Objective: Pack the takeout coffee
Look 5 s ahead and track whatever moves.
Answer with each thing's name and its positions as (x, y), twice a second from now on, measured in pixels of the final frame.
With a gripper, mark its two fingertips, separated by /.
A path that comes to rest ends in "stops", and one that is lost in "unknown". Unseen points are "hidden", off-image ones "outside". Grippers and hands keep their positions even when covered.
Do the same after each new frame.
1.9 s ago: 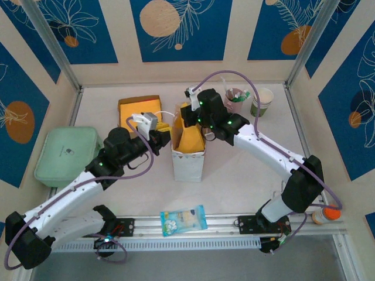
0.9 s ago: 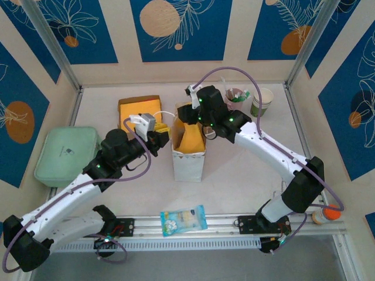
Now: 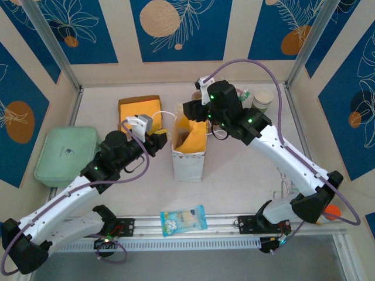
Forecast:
robot's left gripper: (159, 125)/(167, 130) (155, 117)/(167, 122) (153, 118)/(162, 120) (156, 118)/(159, 118) (153, 117)/(163, 119) (143, 115)/(159, 119) (126, 119)/(146, 123) (113, 124)/(138, 127) (113, 129)/(138, 132) (110, 134)/(134, 136) (113, 140)/(137, 142)
robot's right gripper: (187, 105)/(200, 101) (207, 114)/(218, 113) (206, 121)/(210, 120) (204, 118)/(206, 118) (204, 117)/(209, 116) (202, 114)/(220, 111) (215, 113)/(236, 110) (228, 128)/(249, 125) (235, 139)/(258, 137) (237, 145)/(260, 144) (239, 150)/(261, 149)

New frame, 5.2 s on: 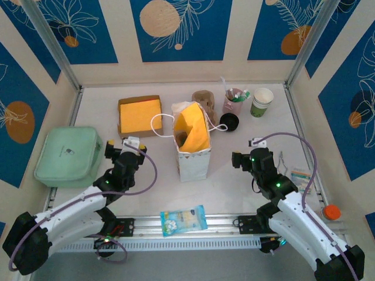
robot's left gripper: (114, 141)/(137, 144) (110, 147)/(133, 151) (107, 152)/(130, 153) (105, 153)/(128, 154) (103, 151)/(126, 150) (103, 148)/(126, 147) (104, 146)/(127, 145) (104, 145)/(126, 144) (103, 144)/(126, 142) stops
robot's right gripper: (239, 153)/(261, 152) (239, 155)/(262, 154) (236, 160)/(258, 158) (244, 154)/(266, 155) (243, 150)/(265, 152) (245, 147)/(267, 149) (246, 144)/(268, 147) (245, 144)/(267, 147) (245, 143)/(267, 145) (246, 140)/(267, 143) (246, 138)/(267, 141)

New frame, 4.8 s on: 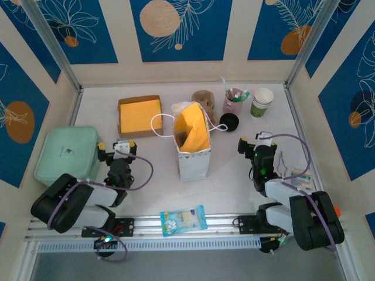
robot's left gripper: (103, 143)/(125, 141) (99, 143)/(122, 139) (96, 143)/(119, 139) (94, 144)/(116, 139) (91, 144)/(113, 138) (88, 145)/(110, 138) (85, 147)/(107, 138) (87, 147)/(109, 139) (96, 142)/(118, 137) (111, 136)/(133, 138) (115, 136)/(136, 139)
robot's right gripper: (247, 139)/(268, 142) (247, 137)/(268, 140) (247, 136)/(268, 140) (247, 135)/(268, 139) (248, 135)/(269, 139) (248, 135)/(268, 138) (252, 134)/(272, 139) (250, 133)/(270, 138) (237, 134)/(257, 133) stops

